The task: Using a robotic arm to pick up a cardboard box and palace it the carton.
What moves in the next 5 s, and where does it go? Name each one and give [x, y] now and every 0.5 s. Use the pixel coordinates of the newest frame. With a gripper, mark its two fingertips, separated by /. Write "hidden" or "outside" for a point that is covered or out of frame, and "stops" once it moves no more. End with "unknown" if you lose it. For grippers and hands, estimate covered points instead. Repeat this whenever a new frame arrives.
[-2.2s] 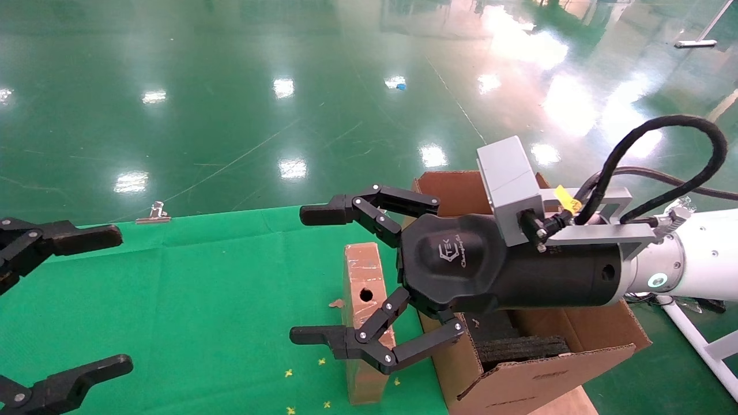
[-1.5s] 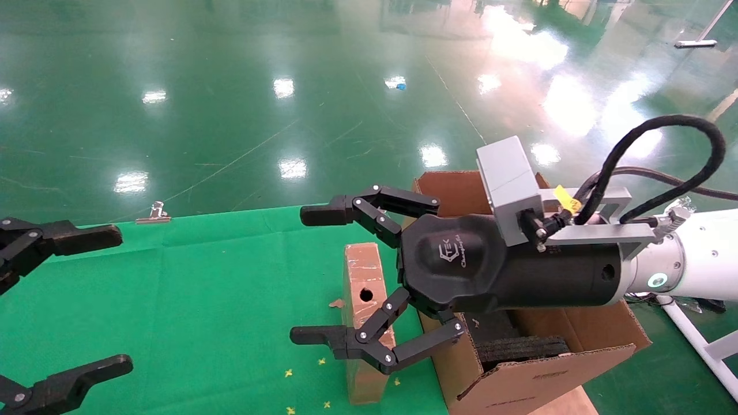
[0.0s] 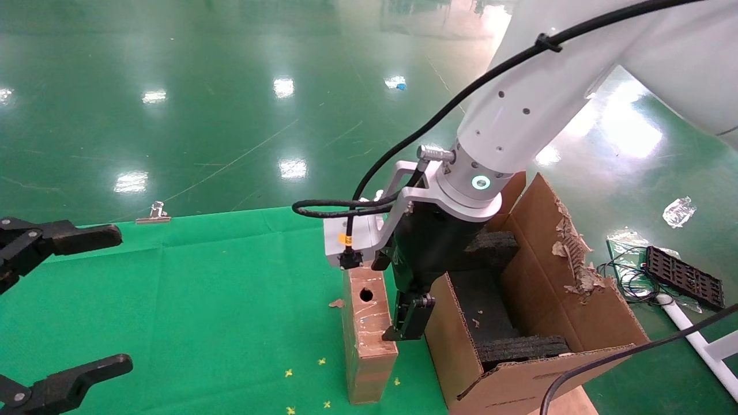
small brown cardboard box: [368, 324] [368, 324] [368, 324] [370, 324] [413, 255] [456, 186] [499, 118] [529, 187] [559, 257] [559, 275] [552, 280]
robot's left gripper: outside/[26, 292] outside/[26, 292] outside/[26, 292] outside/[27, 292] [41, 408]/[37, 298] [59, 374]/[55, 316] [64, 350]/[63, 334] [64, 346]/[64, 338] [63, 358]/[61, 328] [53, 388]/[48, 307] outside/[31, 294]
robot's right gripper: [382, 333]/[375, 279] [358, 298]/[387, 265] [345, 309]/[382, 287] [351, 322]/[386, 299] [364, 325]/[390, 306] [376, 241]/[386, 232] [485, 142]/[494, 139] [552, 217]/[560, 215] [570, 254]/[579, 252] [555, 273]/[563, 272] [543, 285]/[550, 284]

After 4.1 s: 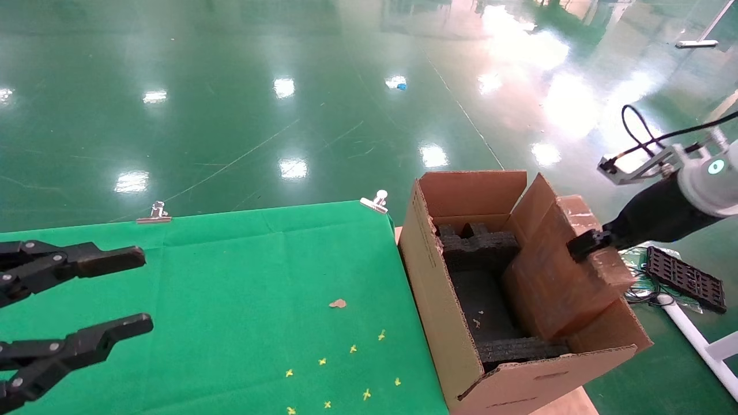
small brown cardboard box: [565, 271] [558, 276] [550, 281] [543, 286] [525, 304] [512, 317] stops
robot's left gripper: [62, 363]/[60, 324] [49, 395]/[44, 303] outside/[29, 293] stops
robot's right gripper: [569, 258]/[578, 257] [551, 277]/[559, 275] [542, 286]/[550, 284] [541, 283]/[553, 281] [534, 257]/[558, 252] [535, 162]/[571, 151] [483, 155]/[515, 140] [387, 208]/[410, 186] [327, 246]/[345, 210] [303, 289]/[313, 225] [308, 343]/[311, 245]

